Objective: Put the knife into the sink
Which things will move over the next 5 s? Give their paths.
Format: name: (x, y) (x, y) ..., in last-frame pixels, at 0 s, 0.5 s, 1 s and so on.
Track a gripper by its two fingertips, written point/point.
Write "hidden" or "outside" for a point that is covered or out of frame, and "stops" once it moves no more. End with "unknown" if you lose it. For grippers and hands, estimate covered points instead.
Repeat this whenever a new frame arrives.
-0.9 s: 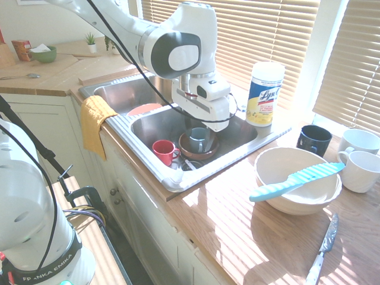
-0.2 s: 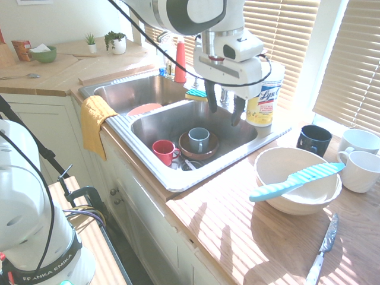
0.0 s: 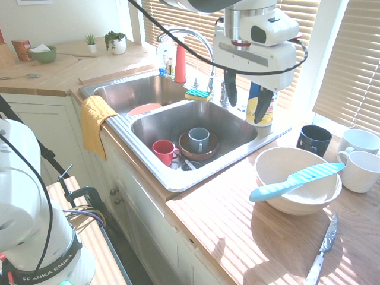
light blue knife: (297, 180) (297, 180) (297, 180) (297, 180) (296, 180) (294, 179) (296, 163) (256, 110) (218, 106) (207, 130) (204, 151)
gripper: (258, 119)/(236, 105) (292, 159)/(264, 139) (302, 195)/(274, 171) (305, 193)/(278, 170) (299, 195)/(279, 177) (293, 190)/(282, 180) (291, 181)/(286, 176) (268, 109)/(262, 106) (208, 103)/(204, 102) (210, 138)/(206, 136) (203, 157)/(200, 155)

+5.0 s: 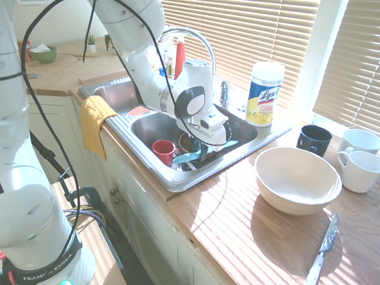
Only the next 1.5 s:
gripper: (203, 157)/(200, 155) (200, 173)/(197, 171) (197, 176)/(194, 174) (199, 176)/(193, 171)

